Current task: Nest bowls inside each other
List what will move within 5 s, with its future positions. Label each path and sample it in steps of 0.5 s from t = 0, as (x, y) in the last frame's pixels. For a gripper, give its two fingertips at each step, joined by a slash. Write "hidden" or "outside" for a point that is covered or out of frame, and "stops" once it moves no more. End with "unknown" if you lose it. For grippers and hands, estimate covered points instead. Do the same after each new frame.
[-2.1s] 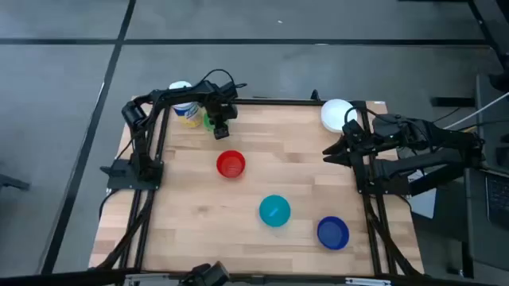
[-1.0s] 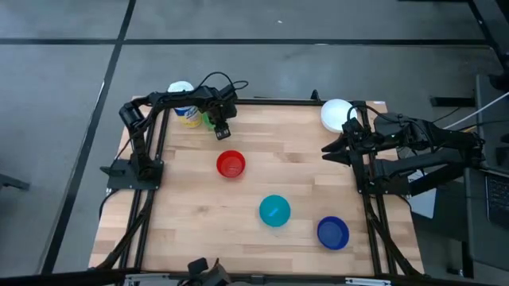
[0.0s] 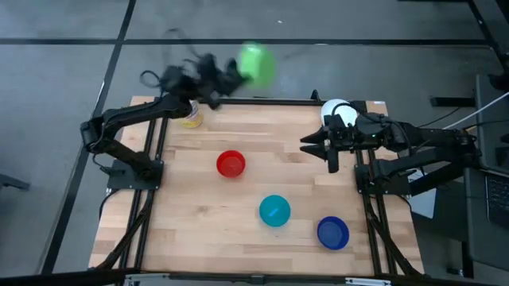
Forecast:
green bowl: (257, 64) (252, 61) (261, 73) (266, 72) (265, 72) (261, 69) (262, 75) (278, 63) (300, 73) (321, 109) (332, 120)
robot's left gripper: (250, 75)/(250, 75) (247, 58)/(247, 58) (257, 66)/(257, 66) (260, 65)/(260, 65) (262, 67)/(262, 67) (255, 65)/(255, 64) (262, 77)/(256, 77) (264, 142)/(258, 143) (233, 108)/(235, 114) (188, 87)/(190, 94) (187, 99)/(188, 107)
robot's right gripper: (299, 148)/(300, 140) (293, 115)/(299, 107) (274, 111)/(282, 103) (279, 94)/(287, 88) (273, 92)/(282, 86) (275, 71)/(276, 71) (281, 65)/(281, 65) (293, 51)/(293, 51) (328, 92)/(328, 92) (341, 121)/(341, 121) (344, 114)/(344, 114)

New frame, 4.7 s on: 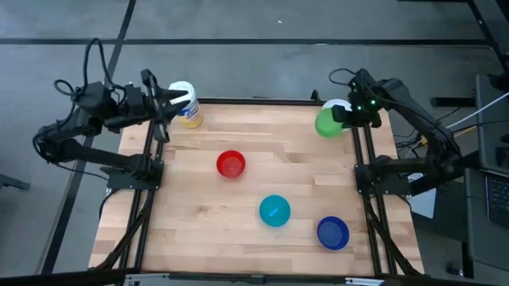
green bowl: (330, 123) (333, 118) (337, 112) (340, 106) (340, 116) stops
dark blue bowl: (332, 233) (332, 233) (332, 233) (332, 233) (332, 233) (332, 233) (332, 233) (332, 233) (332, 233) (332, 235) (311, 206)
robot's left gripper: (189, 93)/(191, 101) (185, 100)/(187, 108) (182, 105)/(183, 113) (181, 111)/(182, 119) (182, 115)/(183, 124) (187, 127)/(188, 135) (188, 131)/(189, 139) (197, 139)/(198, 147) (192, 139)/(193, 147) (190, 140)/(191, 148) (187, 139)/(189, 147)
robot's right gripper: (343, 129)/(343, 129) (339, 110)/(339, 110) (345, 126)/(345, 126) (349, 113)/(351, 116) (329, 121)/(335, 126) (338, 196)/(343, 194) (335, 230)/(339, 224) (328, 219)/(331, 213) (333, 222)/(336, 215) (329, 226)/(332, 219) (313, 218)/(313, 218)

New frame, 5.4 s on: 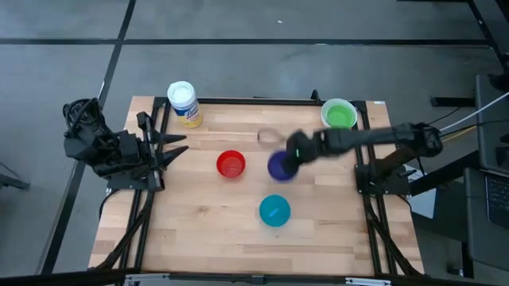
dark blue bowl: (282, 165) (303, 107) (327, 100) (328, 91) (341, 106) (345, 108) (343, 106) (340, 109) (340, 115) stops
robot's left gripper: (187, 138)/(189, 146) (185, 139)/(187, 147) (185, 139)/(187, 147) (185, 141)/(187, 149) (182, 141)/(184, 150) (180, 139)/(181, 148) (179, 139)/(180, 148) (179, 142)/(179, 151) (179, 137)/(180, 146) (175, 128)/(177, 137) (176, 131)/(178, 140)
robot's right gripper: (293, 158)/(293, 158) (317, 107)/(317, 107) (346, 105)/(346, 105) (337, 101)/(337, 101) (343, 120)/(343, 120) (347, 122)/(347, 122) (346, 113)/(347, 116) (345, 111)/(347, 119) (296, 135)/(299, 137) (291, 202)/(295, 200) (278, 208)/(284, 202)

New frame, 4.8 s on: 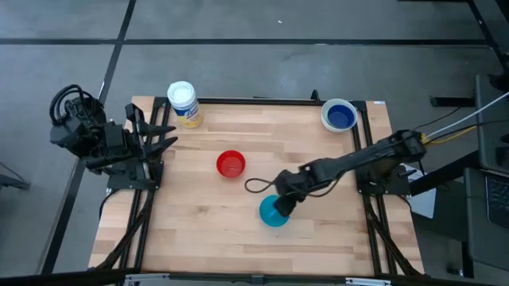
teal bowl: (274, 211) (278, 209) (278, 209) (278, 209) (288, 184) (305, 144) (323, 103) (332, 102) (342, 110) (340, 113) (336, 112)
robot's right gripper: (284, 206)/(289, 201) (275, 207)/(282, 200) (283, 196)/(288, 190) (284, 200)/(289, 193) (281, 200)/(282, 200) (291, 134)/(291, 134) (332, 101)/(333, 101) (342, 112)/(342, 112) (348, 119)/(348, 119) (350, 123)/(350, 123) (349, 116)/(353, 121)

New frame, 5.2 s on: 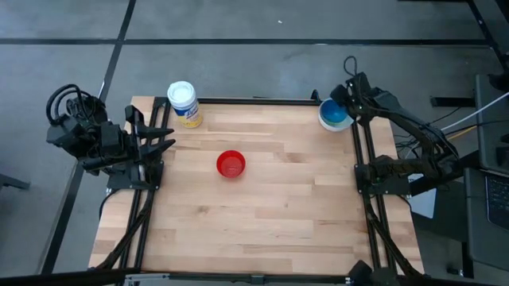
green bowl: (336, 115) (334, 115) (323, 115) (313, 114) stops
dark blue bowl: (334, 112) (331, 112) (321, 111) (311, 112) stops
teal bowl: (335, 111) (332, 112) (322, 111) (311, 111) stops
red bowl: (231, 164) (231, 164) (231, 164) (231, 164) (231, 164) (231, 164) (231, 164) (231, 164) (231, 164) (236, 161) (244, 157)
white bowl: (336, 114) (334, 114) (324, 114) (314, 114) stops
robot's left gripper: (174, 131)/(175, 140) (175, 134)/(176, 142) (175, 134)/(176, 142) (177, 137)/(178, 146) (181, 143)/(182, 152) (169, 136)/(172, 144) (166, 146)/(169, 154) (167, 149)/(170, 158) stops
robot's right gripper: (340, 104)/(346, 109) (345, 110)/(349, 113) (332, 123)/(334, 125) (326, 118)/(327, 119) (284, 156)/(286, 156) (255, 176)/(258, 174) (244, 161)/(253, 156) (240, 162)/(247, 160) (243, 165)/(249, 163) (243, 165)/(249, 163) (245, 166)/(245, 166)

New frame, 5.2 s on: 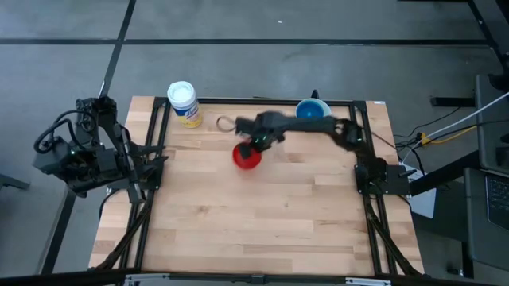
red bowl: (247, 156) (288, 102) (305, 106) (308, 110) stops
robot's left gripper: (166, 148)/(168, 156) (167, 145)/(170, 152) (173, 146)/(176, 151) (174, 143)/(177, 149) (175, 144)/(177, 150) (176, 153)/(178, 158) (186, 142)/(186, 146) (196, 149)/(196, 153) (202, 147)/(202, 151) (201, 134)/(201, 138) (199, 128)/(200, 131)
robot's right gripper: (258, 152)/(258, 152) (301, 102)/(301, 102) (320, 106)/(320, 106) (322, 110)/(323, 110) (313, 94)/(322, 93) (304, 106)/(310, 103) (320, 141)/(319, 137) (316, 147)/(315, 141) (311, 159)/(310, 155) (313, 153)/(313, 150) (324, 135)/(324, 135)

